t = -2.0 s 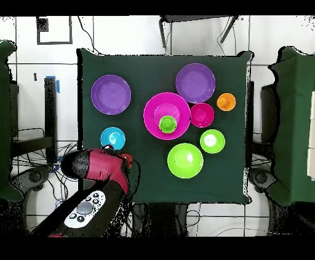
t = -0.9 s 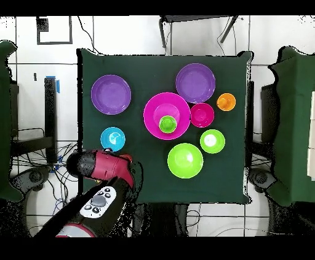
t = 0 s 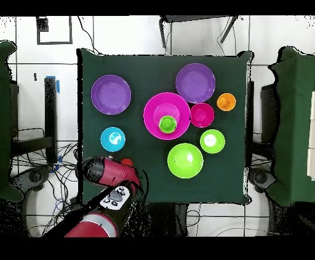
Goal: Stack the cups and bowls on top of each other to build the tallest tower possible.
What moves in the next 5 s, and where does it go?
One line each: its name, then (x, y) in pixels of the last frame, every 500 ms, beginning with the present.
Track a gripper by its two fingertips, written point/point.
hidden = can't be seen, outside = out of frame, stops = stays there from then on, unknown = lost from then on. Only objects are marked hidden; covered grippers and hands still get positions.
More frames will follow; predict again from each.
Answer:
small red cup: (126, 166) (128, 165) (128, 164) (130, 164) (130, 163) (129, 163) (130, 164) (133, 163) hidden hidden hidden
gripper: (118, 165)/(123, 173) (122, 159)/(127, 166) (127, 157)/(132, 165) (131, 156)/(135, 164) (130, 155)/(135, 163) (128, 154)/(132, 162) (127, 155)/(130, 159) (132, 155)/(132, 155) (139, 142)/(139, 142) (141, 127)/(141, 127) (135, 117)/(135, 117)

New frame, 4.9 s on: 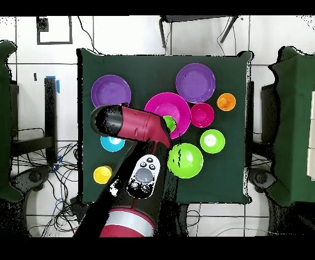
gripper: (135, 117)/(135, 117) (133, 103)/(133, 103) (142, 95)/(142, 95) (153, 95)/(153, 95) (157, 94)/(157, 94) (156, 98)/(156, 98) (158, 99)/(158, 99) (160, 100)/(160, 100) (159, 99)/(159, 99) (156, 98)/(156, 98) (155, 98)/(155, 98)

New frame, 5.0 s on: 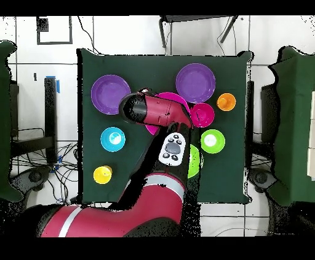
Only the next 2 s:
gripper: (155, 98)/(155, 98) (153, 100)/(153, 100) (151, 102)/(151, 102) (152, 107)/(153, 109) (151, 106)/(157, 113)

